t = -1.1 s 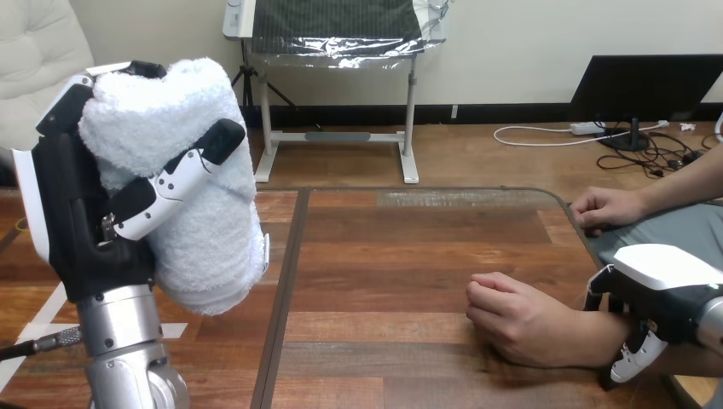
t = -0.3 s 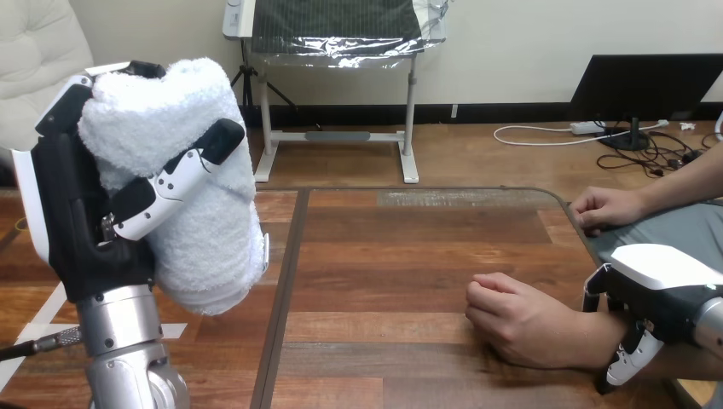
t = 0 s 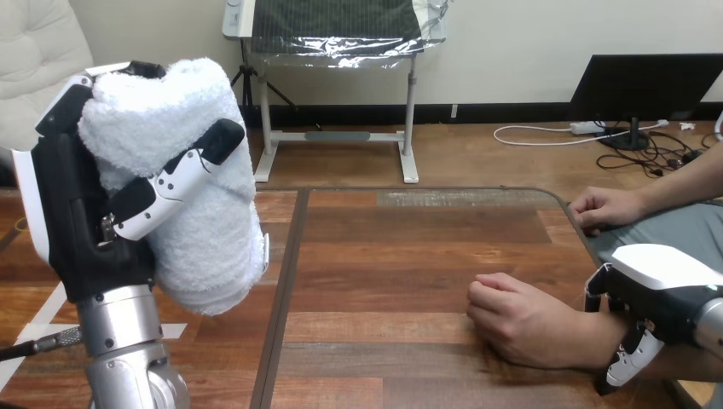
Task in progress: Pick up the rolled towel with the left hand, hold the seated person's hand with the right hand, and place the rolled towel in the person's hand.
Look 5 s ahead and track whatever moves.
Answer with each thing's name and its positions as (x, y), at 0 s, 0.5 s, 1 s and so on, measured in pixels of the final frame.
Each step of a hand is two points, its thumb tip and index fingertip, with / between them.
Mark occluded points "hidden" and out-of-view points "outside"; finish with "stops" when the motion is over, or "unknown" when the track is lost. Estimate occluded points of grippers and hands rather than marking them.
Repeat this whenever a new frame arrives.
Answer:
white rolled towel: (181, 184) (185, 189) (200, 195) (221, 191) (240, 186) (258, 178) (282, 174) (312, 178) (341, 188) (358, 198) (365, 205)
left robot hand: (237, 128)/(163, 72) (241, 131)/(168, 77) (249, 137)/(182, 86) (270, 134)/(209, 86) (288, 129)/(233, 83) (302, 120)/(252, 78) (322, 115)/(274, 76) (350, 117)/(303, 83) (380, 127)/(336, 93) (399, 137)/(358, 102) (407, 145)/(368, 109)
right robot hand: (602, 390)/(589, 311) (603, 390)/(591, 312) (601, 381)/(592, 306) (598, 360)/(592, 285) (592, 338)/(587, 261) (585, 322)/(580, 243) (578, 312)/(574, 232) (572, 304)/(569, 224) (562, 297)/(560, 218) (543, 291)/(541, 214) (522, 286)/(516, 211)
human hand on the left: (474, 278)/(470, 298) (480, 278)/(473, 296) (474, 277)/(469, 296) (468, 258)/(451, 273) (461, 233)/(434, 249) (455, 212)/(418, 237) (449, 200)/(409, 231) (444, 189)/(403, 228) (434, 186)/(393, 228) (416, 199)/(370, 234) (403, 213)/(345, 241)

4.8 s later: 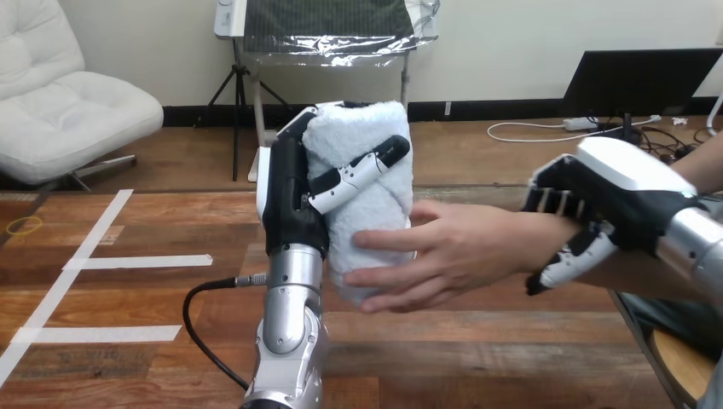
white rolled towel: (363, 203) (368, 208) (366, 206) (364, 203) (364, 203) (368, 196) (379, 181) (390, 171) (401, 177) (411, 184) (418, 186)
left robot hand: (404, 142)/(366, 107) (411, 148)/(371, 112) (408, 146)/(368, 110) (404, 143)/(366, 108) (404, 143)/(366, 108) (407, 134)/(369, 98) (412, 113)/(376, 74) (410, 93)/(381, 54) (377, 80)/(376, 49) (343, 66)/(370, 44) (314, 88)/(356, 66)
right robot hand: (530, 288)/(525, 212) (509, 282)/(503, 210) (502, 280)/(494, 208) (497, 279)/(489, 207) (497, 279)/(489, 207) (493, 280)/(486, 205) (481, 281)/(479, 200) (473, 282)/(474, 196) (477, 282)/(475, 196) (482, 281)/(476, 197) (504, 269)/(489, 185)
human hand on the left: (404, 211)/(352, 240) (401, 215)/(333, 243) (398, 214)/(334, 238) (395, 212)/(336, 237) (395, 212)/(336, 237) (400, 208)/(339, 231) (410, 198)/(348, 217) (420, 193)/(357, 208) (430, 202)/(366, 218) (441, 211)/(375, 228) (447, 216)/(379, 232)

